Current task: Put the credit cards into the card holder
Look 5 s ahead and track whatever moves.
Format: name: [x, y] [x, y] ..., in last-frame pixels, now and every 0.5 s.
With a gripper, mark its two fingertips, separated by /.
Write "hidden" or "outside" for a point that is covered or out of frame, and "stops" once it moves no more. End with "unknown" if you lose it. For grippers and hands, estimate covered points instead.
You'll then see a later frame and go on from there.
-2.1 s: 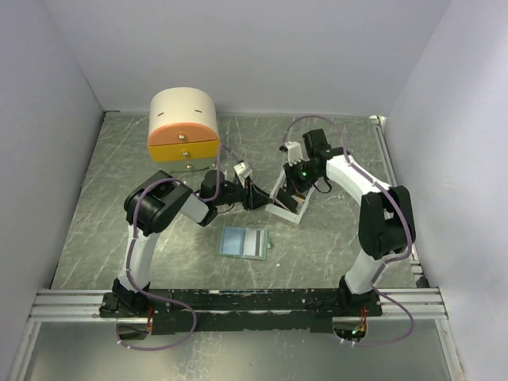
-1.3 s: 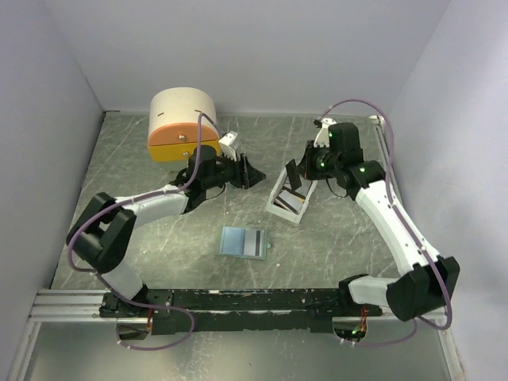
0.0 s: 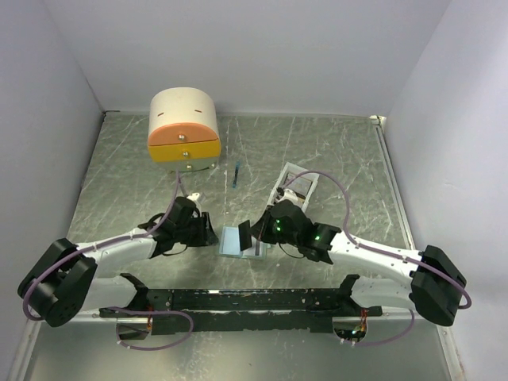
robot's left gripper: [209, 240]/[217, 240] [217, 247]/[221, 246] [218, 250]/[223, 249] [222, 249]/[222, 249] [220, 250]/[220, 250] [222, 248]/[222, 248] stops

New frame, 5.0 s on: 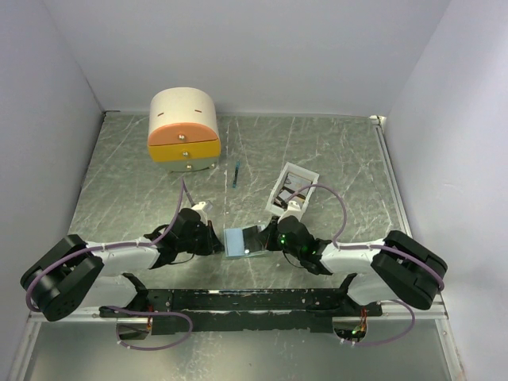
black credit card: [252, 239] [251, 240] [250, 240] [248, 240] [246, 240] [244, 240] [243, 240] [241, 240] [240, 240] [239, 240] [236, 240]
robot's left gripper: [223, 247]/[223, 247] [223, 247]/[223, 247] [223, 247]/[223, 247] [224, 246]/[224, 246] [225, 246]/[225, 246] [226, 245]/[226, 245] [224, 243]/[224, 243] [224, 243]/[224, 243] [220, 239]/[222, 239] [224, 238]/[229, 237] [223, 238]/[230, 238]
robot's right gripper: [257, 236]/[258, 236] [255, 237]/[256, 237] [252, 236]/[253, 236] [252, 238]/[261, 238] [244, 238]/[252, 238] [238, 240]/[244, 240] [241, 237]/[252, 237] [237, 237]/[247, 238] [244, 237]/[250, 237] [246, 239]/[247, 239] [244, 240]/[245, 240]

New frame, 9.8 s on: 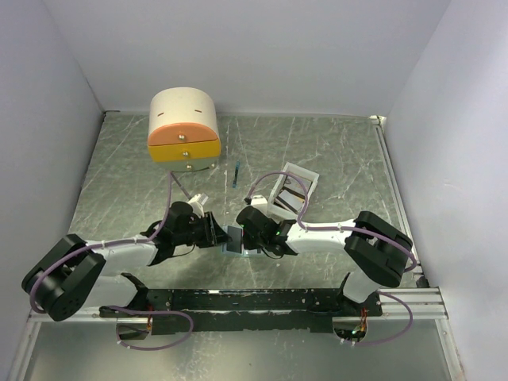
black credit card: [234, 240] [236, 239] [241, 239] [249, 239] [253, 240] stops
robot's left gripper: [226, 239]/[231, 238] [229, 238]/[235, 237] [240, 238]/[245, 237] [243, 237]/[248, 237] [236, 230]/[249, 233] [221, 225]/[238, 233] [201, 210]/[220, 223] [198, 212]/[217, 225] stops
robot's right gripper: [243, 241]/[244, 241] [243, 239]/[245, 238] [264, 222]/[270, 222] [270, 212]/[279, 211] [281, 191]/[294, 190] [292, 175]/[304, 170] [289, 178]/[298, 172] [281, 199]/[292, 190] [282, 202]/[292, 194] [285, 198]/[292, 193] [287, 193]/[293, 189]

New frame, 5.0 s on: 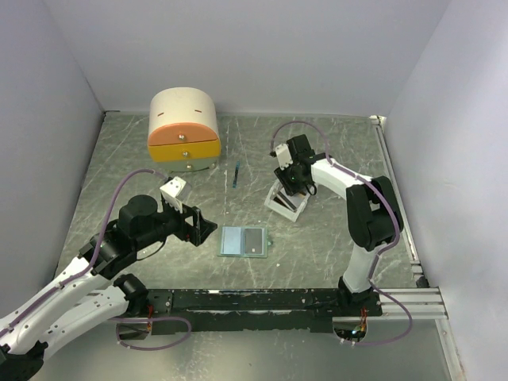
silver credit card with black stripe: [294, 194] [296, 191] [296, 187] [295, 183] [291, 186] [266, 211] [256, 219] [251, 228] [249, 237] stops
robot's left gripper: [196, 211]/[216, 224] [196, 211]/[216, 224] [196, 211]/[216, 224] [201, 218]/[219, 226] [215, 228]/[219, 229] [218, 242]/[218, 242] [219, 241]/[219, 241] [220, 244]/[220, 244] [222, 246]/[222, 246] [221, 250]/[221, 250] [221, 251]/[221, 251]
robot's right gripper: [288, 193]/[293, 189] [291, 189]/[295, 186] [296, 184]/[297, 183] [294, 181]/[295, 181] [294, 173]/[294, 173] [272, 207]/[273, 207] [260, 215]/[261, 216] [256, 219]/[256, 219] [249, 229]/[250, 229] [250, 230]/[251, 230] [255, 230]/[256, 230]

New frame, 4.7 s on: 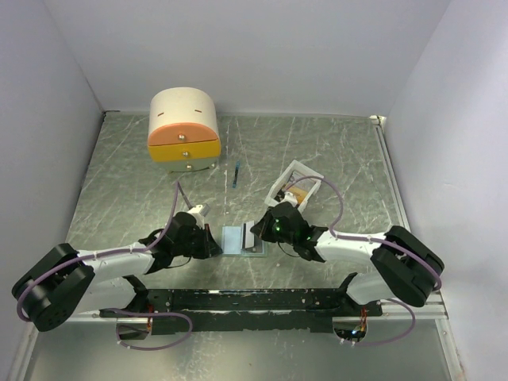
silver credit card with black stripe: [248, 235] [251, 235] [248, 236] [247, 237] [247, 239] [245, 240] [245, 240] [244, 240] [242, 240] stops
robot's right gripper: [252, 229]/[252, 229] [254, 229]/[255, 229] [252, 229]/[252, 230] [250, 229]/[251, 229] [251, 233]/[252, 233] [249, 233]/[249, 234] [246, 235]/[248, 236] [244, 233]/[254, 236] [237, 237]/[246, 239] stops

